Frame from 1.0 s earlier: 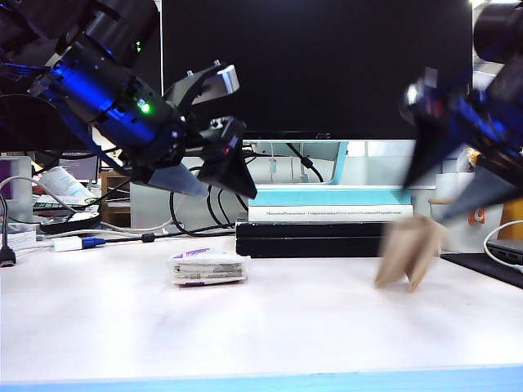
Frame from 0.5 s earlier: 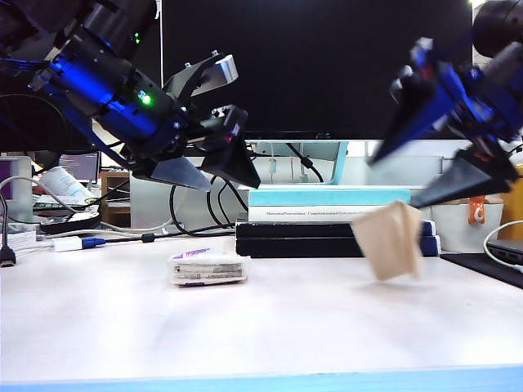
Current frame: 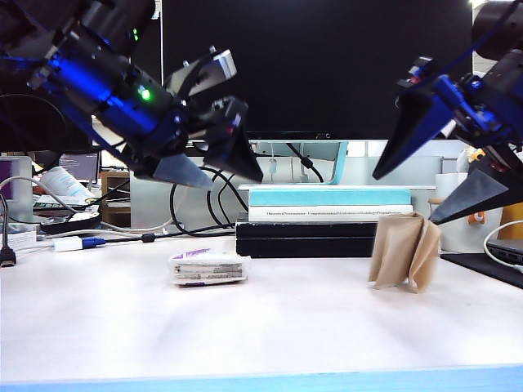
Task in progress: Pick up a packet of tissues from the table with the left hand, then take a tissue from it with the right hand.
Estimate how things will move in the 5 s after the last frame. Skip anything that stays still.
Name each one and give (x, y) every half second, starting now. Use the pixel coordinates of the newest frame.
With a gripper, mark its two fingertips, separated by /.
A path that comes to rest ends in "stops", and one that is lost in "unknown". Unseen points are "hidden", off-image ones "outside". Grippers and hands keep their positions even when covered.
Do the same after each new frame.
folded brown tissue: (404, 252) (346, 205) (327, 192) (298, 181) (302, 180) (277, 193) (338, 236) (373, 260) (377, 262) stops
robot's left gripper: (219, 184)/(266, 179) (267, 159)/(302, 139) (309, 143)/(347, 126) (301, 141)/(345, 131) (319, 156)/(326, 154) (298, 175)/(304, 176) (331, 175)/(373, 175) (243, 101)/(291, 100) (16, 50)/(69, 42) outside outside
robot's right gripper: (366, 175)/(420, 225) (337, 100)/(366, 176) (322, 67)/(344, 149) (281, 45)/(302, 138) (279, 30)/(297, 125) (304, 36)/(322, 125) (344, 37)/(363, 120) (400, 79)/(445, 129) outside/(520, 14) outside outside

